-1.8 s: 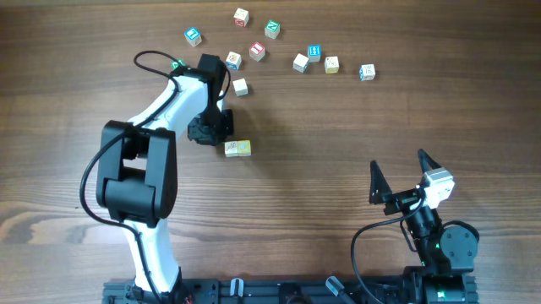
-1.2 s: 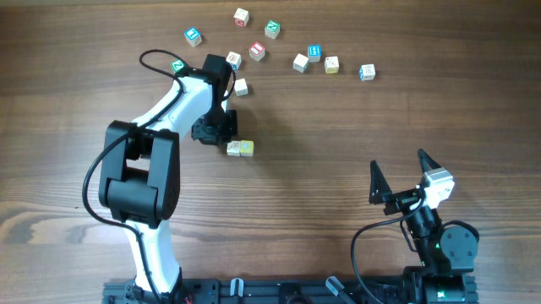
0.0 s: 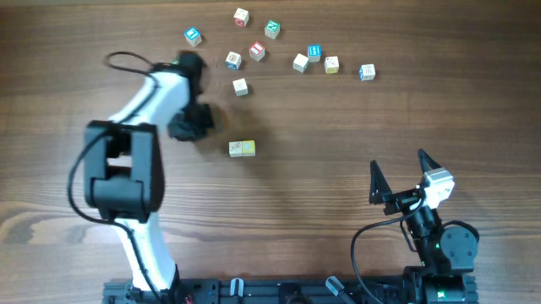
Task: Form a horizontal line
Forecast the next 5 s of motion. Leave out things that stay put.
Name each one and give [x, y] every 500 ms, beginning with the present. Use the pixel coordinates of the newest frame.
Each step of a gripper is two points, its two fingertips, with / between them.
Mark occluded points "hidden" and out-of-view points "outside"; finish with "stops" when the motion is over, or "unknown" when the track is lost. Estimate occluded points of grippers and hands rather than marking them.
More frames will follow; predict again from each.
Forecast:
robot's left gripper: [194, 141]/[200, 140] [126, 148]/[158, 127] stops
robot's right gripper: [373, 162]/[417, 150] [373, 162]/[417, 150] [373, 162]/[417, 150] [368, 165]/[411, 150] [368, 132]/[411, 110] [367, 40]/[406, 38] [364, 35]/[403, 40] [335, 42]/[371, 45] [287, 48]/[323, 55] [288, 62]/[311, 68] [299, 60]/[309, 62]

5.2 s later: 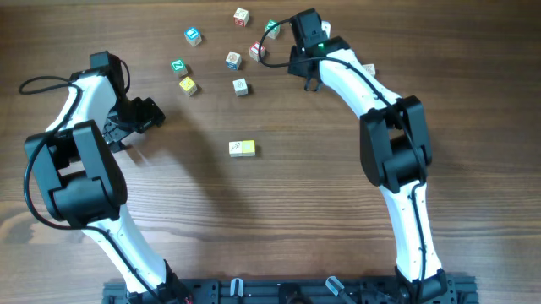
white wooden block: hidden hidden [276, 133] [277, 137] [279, 142] [279, 144] [277, 144] [276, 144] [273, 144] [265, 145] [264, 145]
robot's right gripper: [302, 64]/[312, 65] [290, 113]/[301, 114] [269, 130]/[280, 129] [270, 137]/[285, 136] [269, 128]/[306, 128] [306, 133]/[315, 135] [292, 148]/[301, 149] [287, 146]/[297, 147] [282, 144]/[292, 146] [273, 148]/[286, 149] [277, 137]/[290, 138]

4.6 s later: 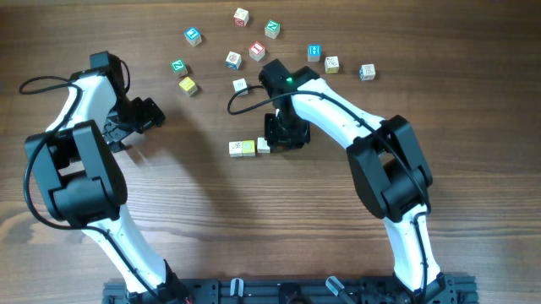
robot's right gripper: [274, 147]/[287, 148] [274, 129]/[286, 130] [267, 134]/[279, 135] [265, 136]/[278, 137] [267, 139]/[280, 140] [267, 131]/[287, 133] [278, 130]/[302, 133] [282, 148]/[296, 149] [273, 150]/[287, 151] stops

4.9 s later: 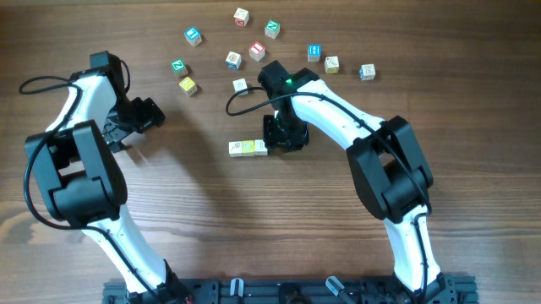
block with yellow and blue X faces: [188, 86] [188, 86] [188, 86] [188, 86] [188, 86] hidden [188, 86] [189, 81] [251, 102] [274, 135] [276, 142]
robot's right gripper: [270, 149]/[285, 150] [272, 150]/[287, 151] [293, 88]/[302, 89] [262, 9]/[271, 10] [187, 69]/[204, 61] [167, 94]/[194, 73] [177, 97]/[199, 80] [186, 87]/[194, 80] [232, 76]/[244, 70] [274, 121]/[295, 117] [278, 122]/[301, 121]

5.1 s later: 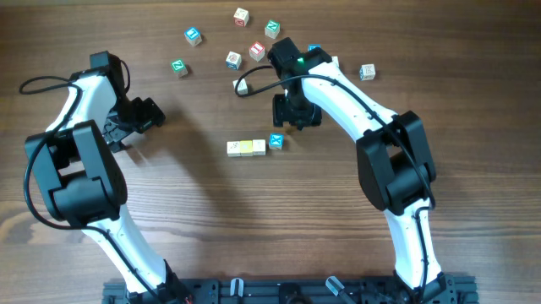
robot's right gripper: [281, 126]/[304, 126] [275, 138]/[299, 136] [295, 160]/[314, 158] [285, 168]/[305, 166] [277, 162]/[298, 161] [275, 162]/[296, 161] [284, 131]/[305, 131] [270, 130]/[292, 130] stops

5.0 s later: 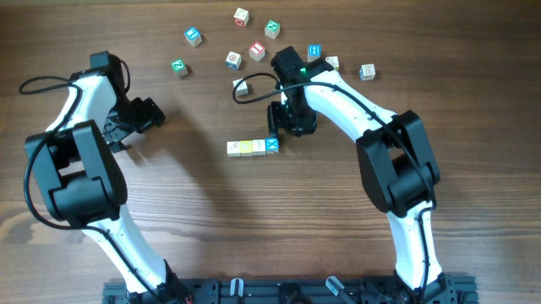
white wooden block: [240, 87] [240, 87] [240, 87] [240, 87] [240, 87] [240, 87] hidden [281, 108] [299, 133] [303, 139] [303, 139]
robot's right gripper: [272, 133]/[294, 133] [278, 131]/[278, 131] [266, 136]/[266, 136] [279, 128]/[281, 129] [240, 29]/[281, 28] [219, 91]/[253, 85] [231, 89]/[244, 87] [267, 96]/[278, 95] [286, 119]/[299, 117] [290, 115]/[310, 110] [313, 104]/[335, 102]

